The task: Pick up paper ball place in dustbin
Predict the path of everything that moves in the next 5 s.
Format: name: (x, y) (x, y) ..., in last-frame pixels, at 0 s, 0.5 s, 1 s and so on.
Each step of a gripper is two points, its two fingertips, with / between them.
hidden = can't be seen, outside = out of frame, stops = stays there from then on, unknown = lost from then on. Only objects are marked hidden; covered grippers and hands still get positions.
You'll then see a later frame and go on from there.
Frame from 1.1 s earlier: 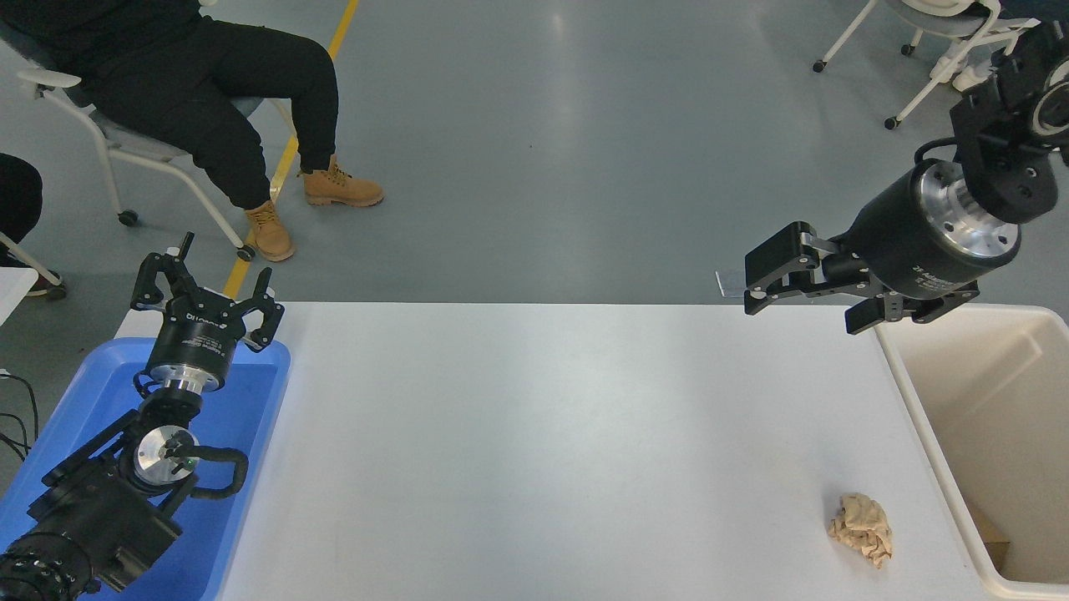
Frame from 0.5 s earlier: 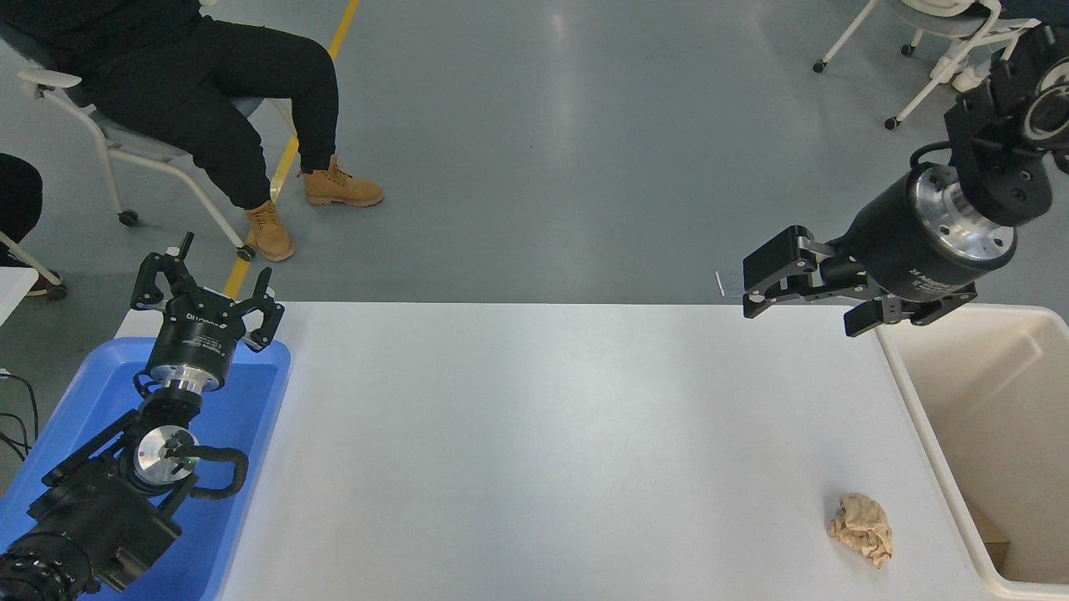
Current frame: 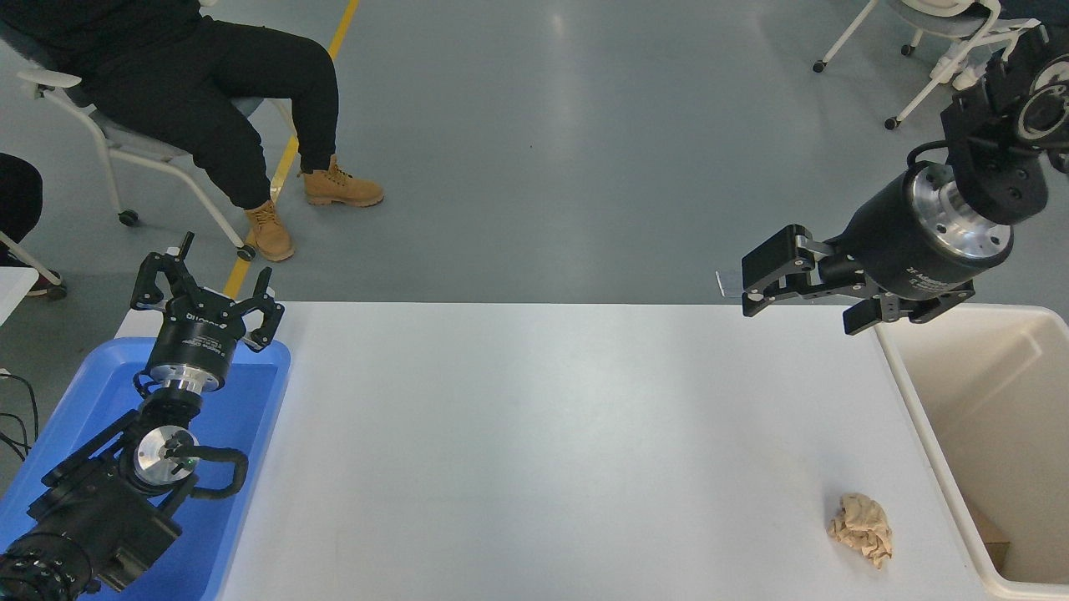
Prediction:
crumpled brown paper ball: (862, 529) (862, 529) (862, 529) (862, 529) (862, 529) (862, 529) (862, 529) (862, 529) (862, 529) (866, 506) (885, 412)
robot's right gripper: (753, 311)/(846, 328) (757, 320)/(849, 339) (784, 306)/(875, 331) (840, 321)/(931, 349) (907, 373)/(995, 401) (893, 453)/(973, 489) (864, 489)/(938, 531) (850, 502)/(918, 551) (871, 532)/(872, 533) (873, 515)/(873, 515) (888, 418)/(888, 418)

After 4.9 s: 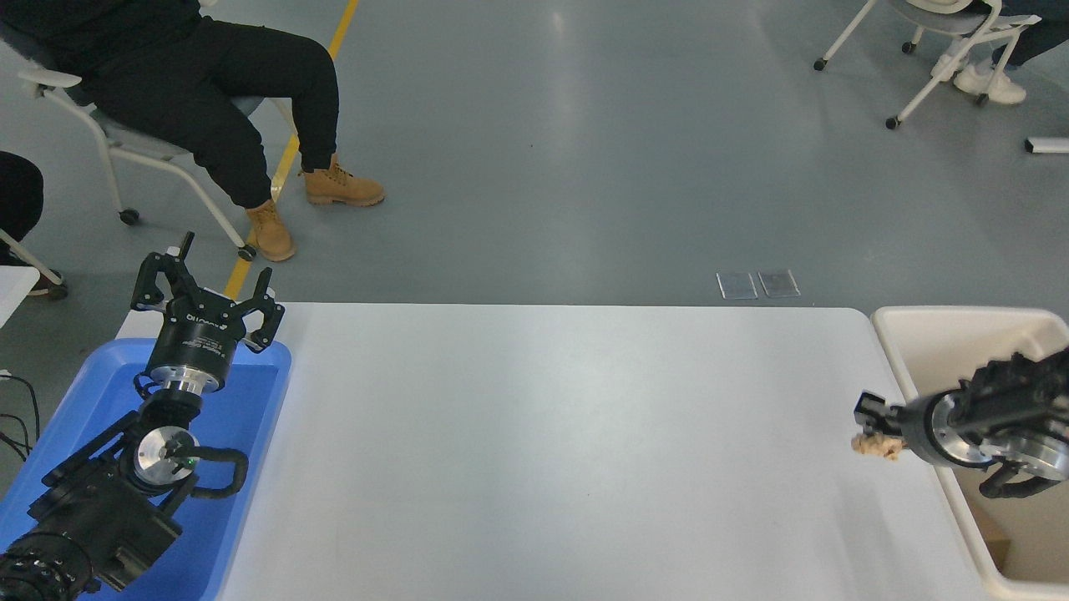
crumpled brown paper ball: (880, 436) (905, 317) (940, 222) (1014, 203) (1062, 254) (1054, 313) (1044, 369) (1038, 393) hidden hidden hidden
robot's right gripper: (884, 441)/(884, 441) (911, 313)/(911, 313) (940, 226)/(940, 226) (1014, 200)/(1014, 200) outside outside (1061, 381)/(1061, 381) (1038, 373)/outside (1027, 359)/(1062, 422) (923, 244)/(962, 299) (820, 203)/(877, 249)

